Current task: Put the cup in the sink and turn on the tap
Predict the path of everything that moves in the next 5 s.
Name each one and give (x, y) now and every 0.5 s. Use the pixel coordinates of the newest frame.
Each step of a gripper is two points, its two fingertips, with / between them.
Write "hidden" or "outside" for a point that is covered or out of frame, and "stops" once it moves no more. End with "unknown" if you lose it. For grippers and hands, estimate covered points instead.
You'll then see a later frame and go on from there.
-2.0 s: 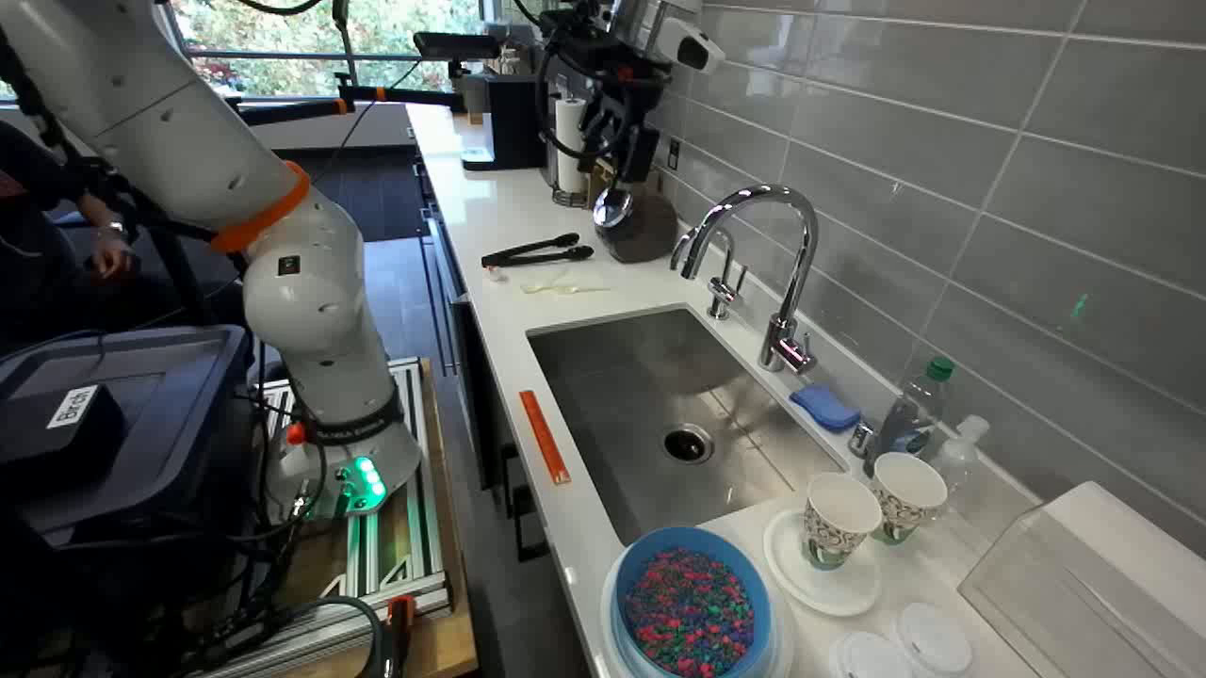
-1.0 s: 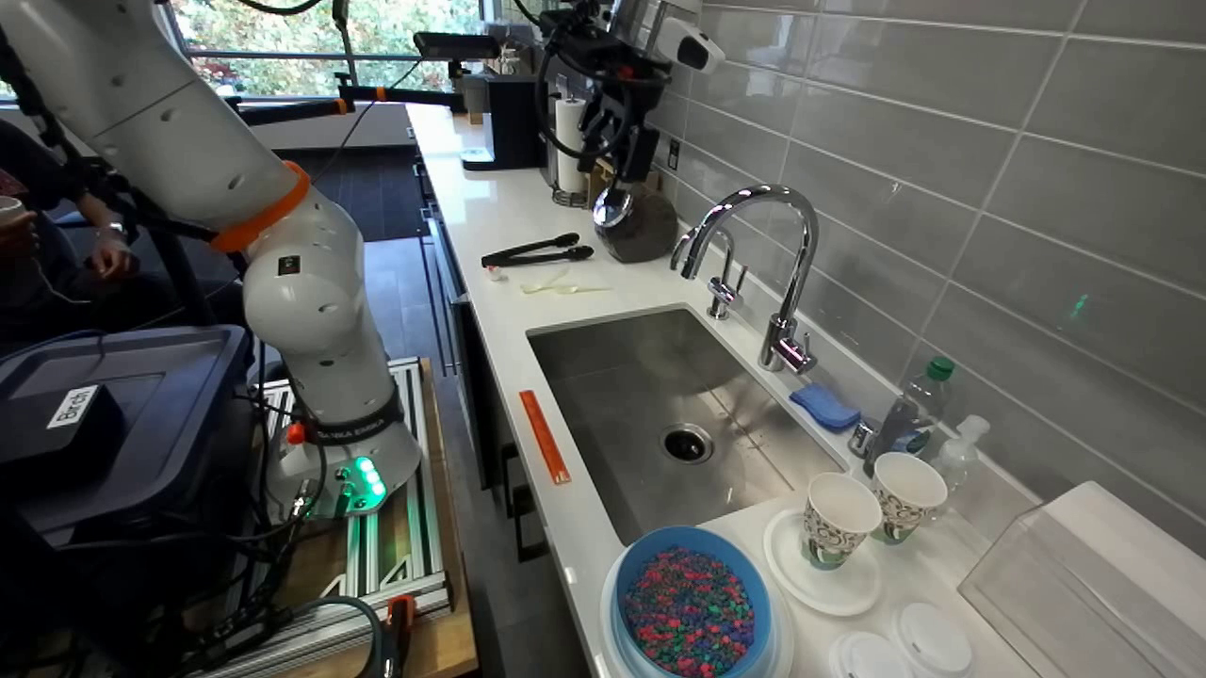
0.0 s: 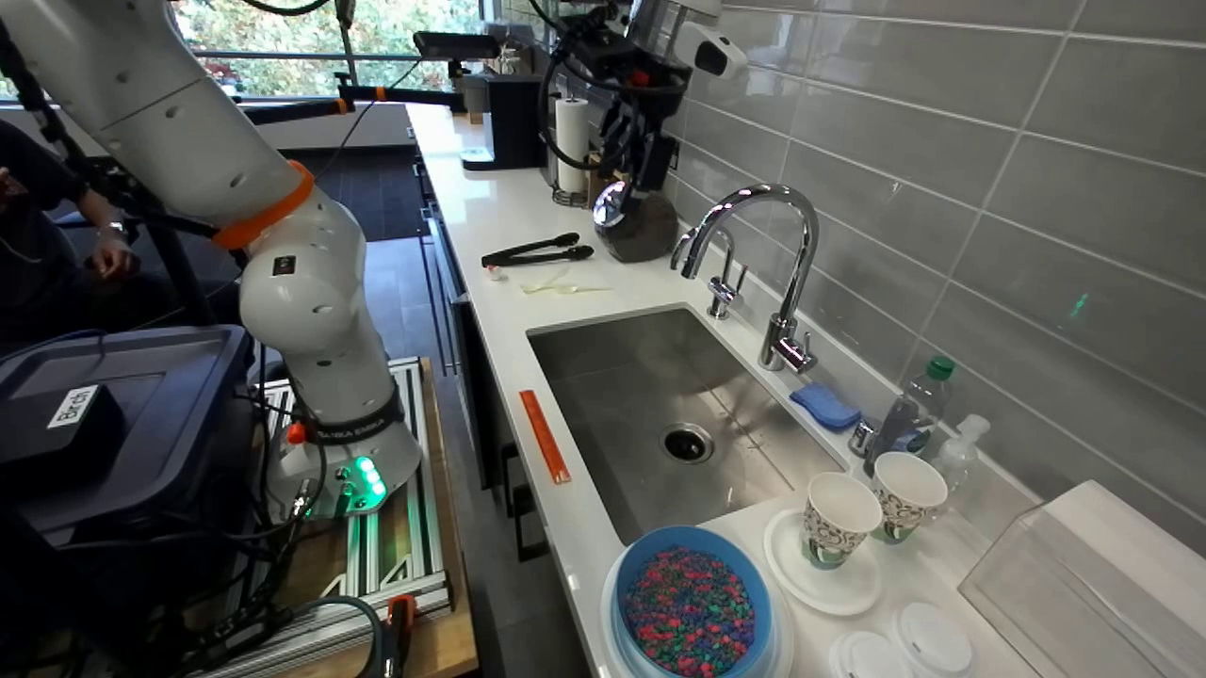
gripper: (628, 215)/(605, 182) (655, 223)/(637, 188) (746, 266)/(736, 225) (803, 329)/(799, 282) (817, 372)/(816, 323) (821, 394)/(818, 346) (841, 468)/(835, 415) (847, 519)/(842, 461) (840, 540)/(835, 481) (836, 552)/(833, 497) (840, 547)/(838, 525)

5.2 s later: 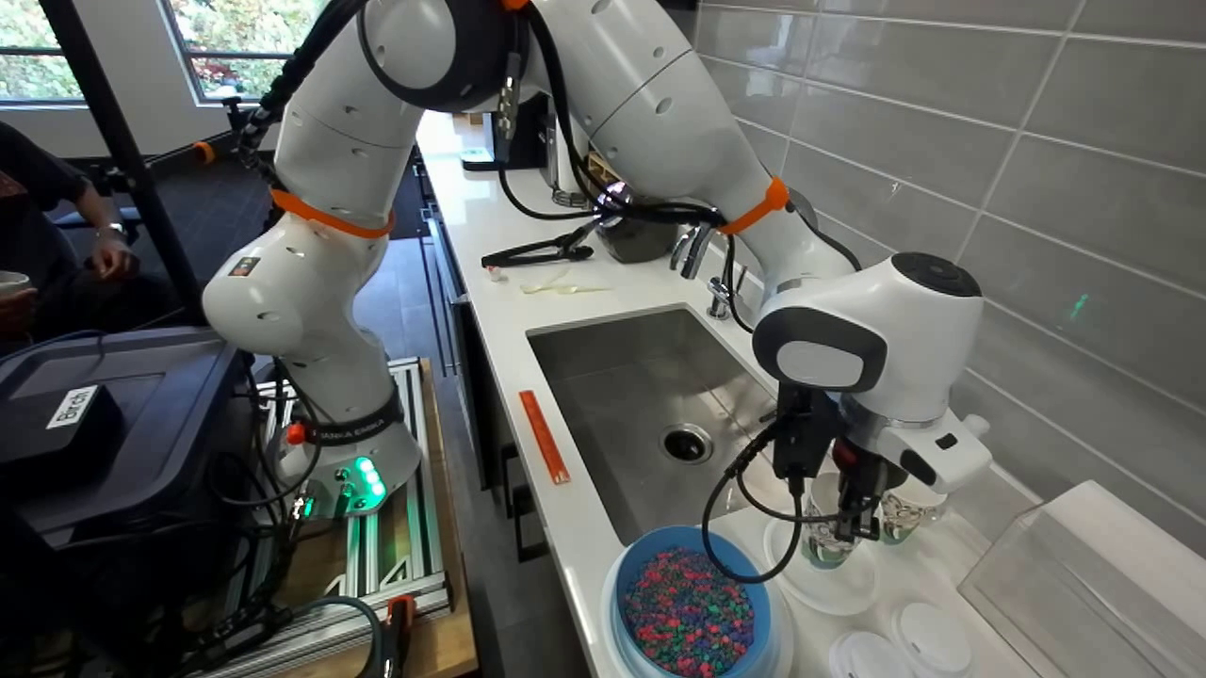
patterned paper cup: (837, 520) (843, 522) (848, 522) (865, 508) (880, 487) (879, 431) (873, 396) (814, 401) (757, 402) (703, 401) (697, 401)
gripper: (841, 540)/(841, 533) (847, 536)/(846, 534) (853, 534)/(853, 532) (869, 529)/(869, 526) (890, 498)/(889, 495) (895, 436)/(894, 433) (898, 405)/(897, 402) (839, 407)/(838, 405) (753, 406)/(752, 404) (715, 404)/(714, 403) (711, 403)/(711, 401)

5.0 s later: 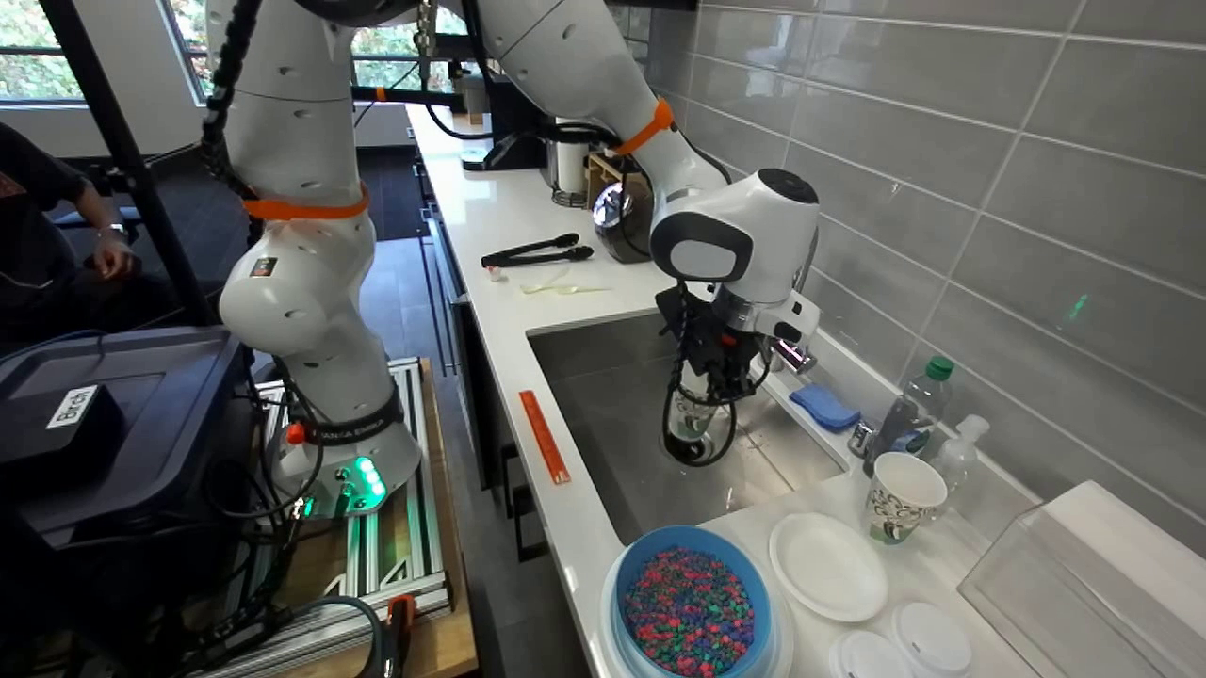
patterned paper cup: (697, 401) (661, 402) (648, 407) (644, 408) (637, 413) (637, 413) (640, 414) (649, 414) (661, 414) stops
gripper: (711, 403)/(711, 401) (678, 403)/(677, 402) (667, 408)/(666, 407) (662, 407)/(662, 406) (654, 412)/(653, 411) (651, 412)/(651, 411) (656, 414)/(655, 413) (661, 410)/(660, 408) (675, 413)/(675, 412) stops

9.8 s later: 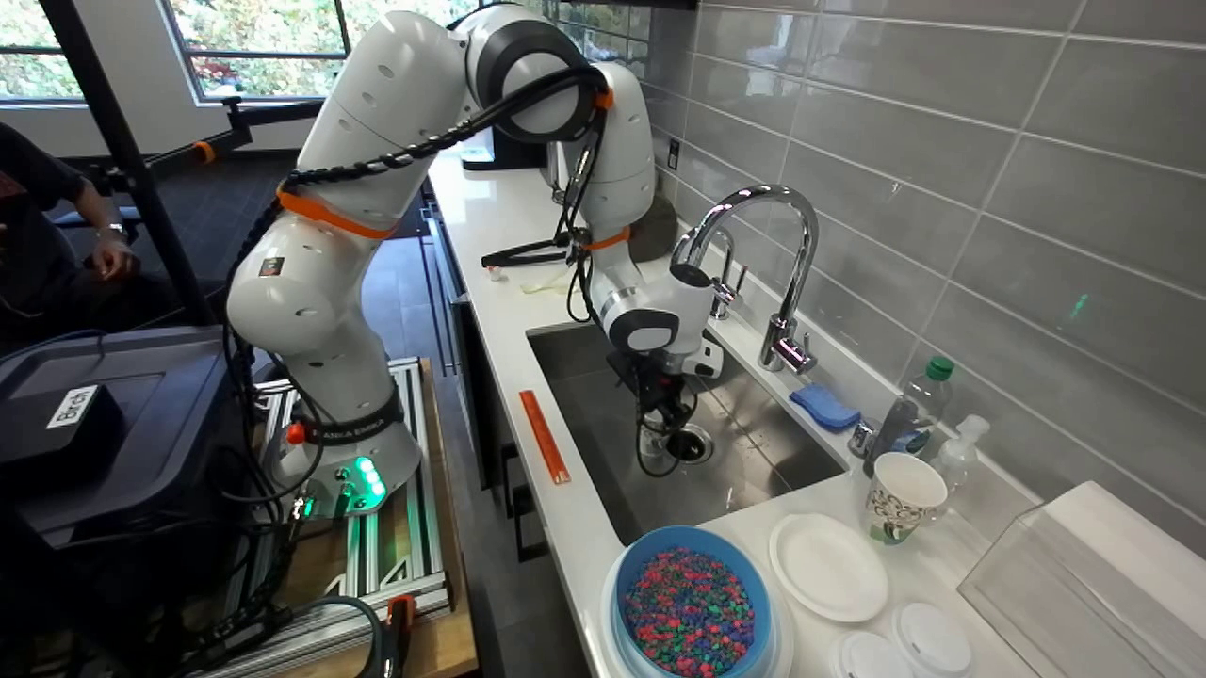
gripper: (664, 432)/(647, 412) (675, 430)/(651, 400) (689, 420)/(668, 385) (728, 404)/(710, 366) (772, 374)/(752, 336) (807, 363)/(787, 324) (823, 364)/(803, 324) (828, 368)/(812, 334) (828, 363)/(819, 342) (831, 367)/(817, 337) (822, 370)/(807, 336)

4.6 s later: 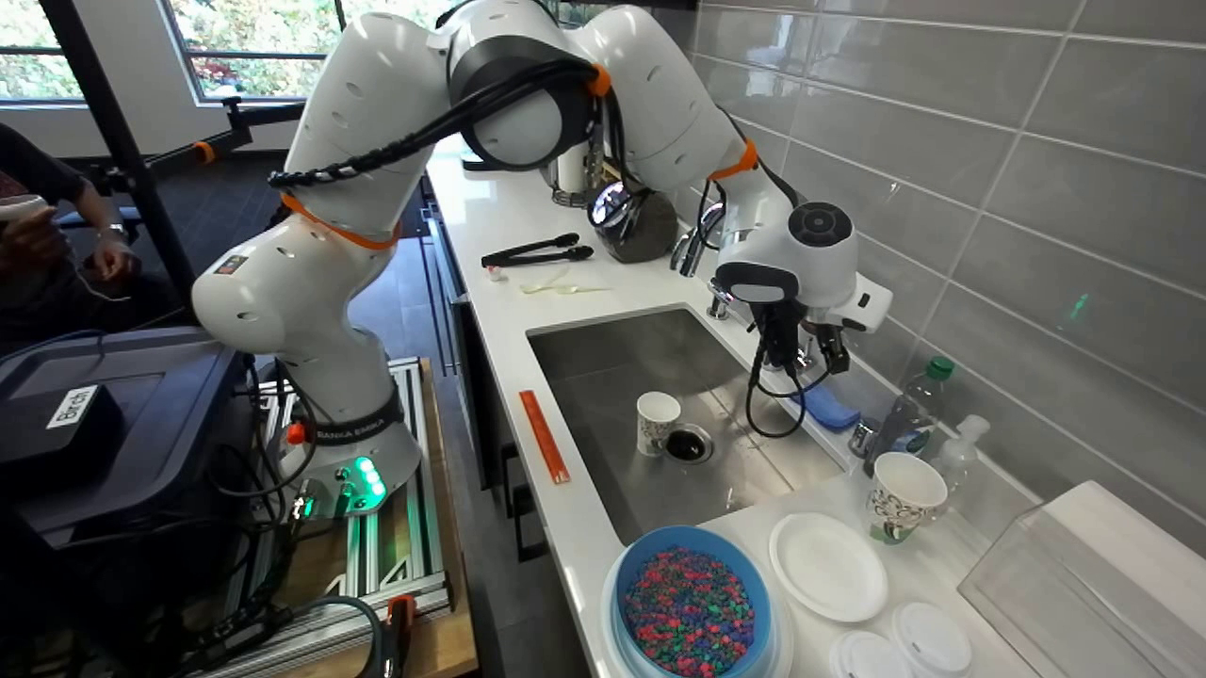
gripper: (832, 368)/(816, 333) (820, 371)/(805, 339) (815, 370)/(803, 344) (816, 371)/(803, 344) (815, 370)/(803, 344) (815, 370)/(803, 344) (823, 370)/(808, 339) (784, 386)/(763, 344) (707, 390)/(681, 351) (662, 359)/(633, 325) (654, 342)/(623, 309)

